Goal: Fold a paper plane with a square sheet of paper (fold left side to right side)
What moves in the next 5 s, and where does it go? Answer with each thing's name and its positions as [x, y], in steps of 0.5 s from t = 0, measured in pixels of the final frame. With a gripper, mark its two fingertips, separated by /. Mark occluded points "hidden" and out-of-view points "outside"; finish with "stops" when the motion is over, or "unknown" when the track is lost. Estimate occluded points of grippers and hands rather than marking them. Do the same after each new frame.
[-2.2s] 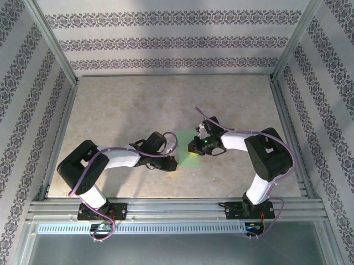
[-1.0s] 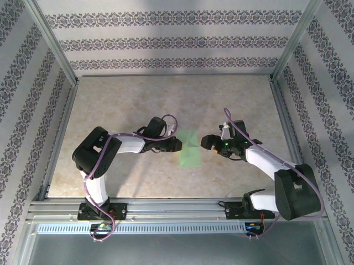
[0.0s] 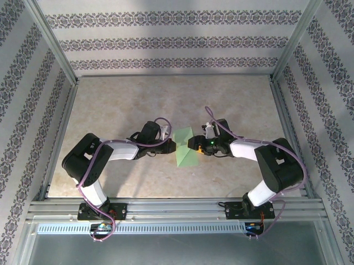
light green paper sheet: [186, 147] [184, 146] [185, 141] [192, 120] [198, 98] [197, 95] [194, 96] hidden hidden hidden hidden
robot's left gripper: [177, 148]/[177, 148] [176, 147]/[176, 147] [173, 147]/[176, 147] [157, 125]/[169, 125] [173, 108]/[177, 108] [185, 108]/[187, 107] [187, 106]/[187, 106] [187, 106]/[187, 106] [178, 113]/[178, 113] [162, 127]/[163, 127] [157, 137]/[157, 137]
robot's right gripper: [187, 145]/[195, 149] [183, 141]/[189, 144] [185, 143]/[185, 143] [198, 117]/[198, 117] [204, 97]/[204, 97] [200, 97]/[200, 97] [198, 97]/[198, 97] [197, 99]/[198, 100] [208, 110]/[213, 111] [222, 128]/[240, 133] [229, 133]/[248, 141]

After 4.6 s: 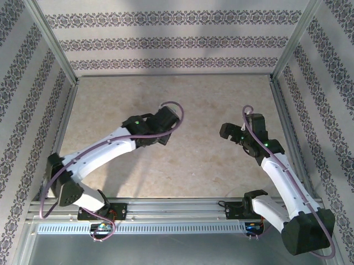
light green paper sheet: hidden hidden [165, 146] [167, 146] [170, 146] [171, 146] [171, 146] [172, 146] [176, 146] stops
robot's left gripper: [161, 129]/[161, 129] [158, 139]/[158, 139] [168, 151]/[171, 152] [178, 150]/[189, 152] [162, 134]/[171, 132] [153, 140]/[156, 138] [153, 142]/[157, 141] [157, 145]/[160, 143] [163, 147]/[166, 145] [164, 147]/[169, 145] [164, 150]/[169, 148]
robot's right gripper: [225, 129]/[243, 135] [230, 134]/[248, 141] [232, 133]/[250, 141] [225, 136]/[243, 144] [206, 139]/[211, 142] [180, 146]/[180, 146] [178, 147]/[179, 147] [180, 147]/[180, 147] [184, 148]/[185, 148] stops

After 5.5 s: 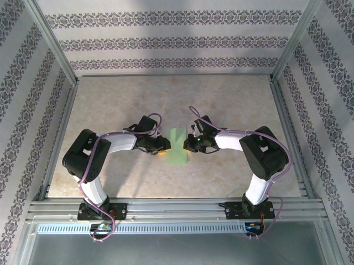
robot's left gripper: [166, 151]/[170, 149] [167, 152]/[172, 150] [169, 150]/[170, 149] [168, 149]/[169, 149] [168, 148]/[169, 148] [169, 148]/[169, 148] [169, 148]/[169, 148] [165, 146]/[170, 143] [165, 133]/[167, 133] [172, 139]/[173, 138] [172, 140]/[173, 140]
robot's right gripper: [185, 148]/[185, 148] [184, 148]/[185, 148] [184, 148]/[185, 148] [185, 140]/[192, 142] [177, 159]/[187, 151] [169, 174]/[175, 159] [169, 159]/[170, 157] [171, 158]/[172, 158] [172, 159]/[172, 159] [172, 160]/[172, 160] [173, 162]/[173, 162]

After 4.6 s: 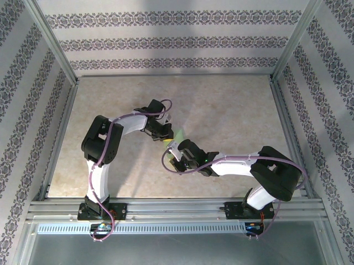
robot's right gripper: [172, 160]/[172, 160] [173, 162]/[173, 162] [177, 158]/[177, 157] [181, 153]/[181, 153] [182, 151]/[182, 151] [183, 150]/[184, 150] stops

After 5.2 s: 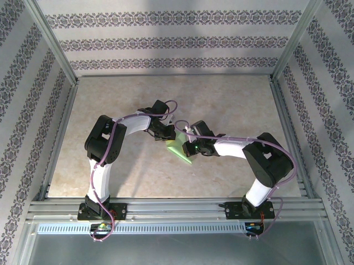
robot's left gripper: [174, 141]/[174, 140] [174, 141]/[175, 141] [169, 135]/[172, 134] [163, 143]/[163, 143] [174, 146]/[175, 146] [176, 148]/[176, 148] stops
robot's right gripper: [184, 149]/[184, 149] [184, 149]/[184, 149] [183, 149]/[183, 149] [182, 150]/[182, 149] [181, 149]/[182, 149] [181, 149]/[181, 149] [181, 149]/[181, 149] [181, 149]/[181, 149] [180, 149]/[182, 149] [185, 143]/[190, 143] [180, 154]/[180, 154]

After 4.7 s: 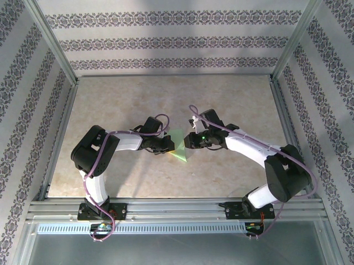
robot's right gripper: [185, 144]/[187, 144] [179, 155]/[180, 155] [180, 157]/[180, 157] [180, 161]/[180, 161] [179, 162]/[179, 162] [179, 159]/[179, 159] [180, 159]/[180, 159] stops

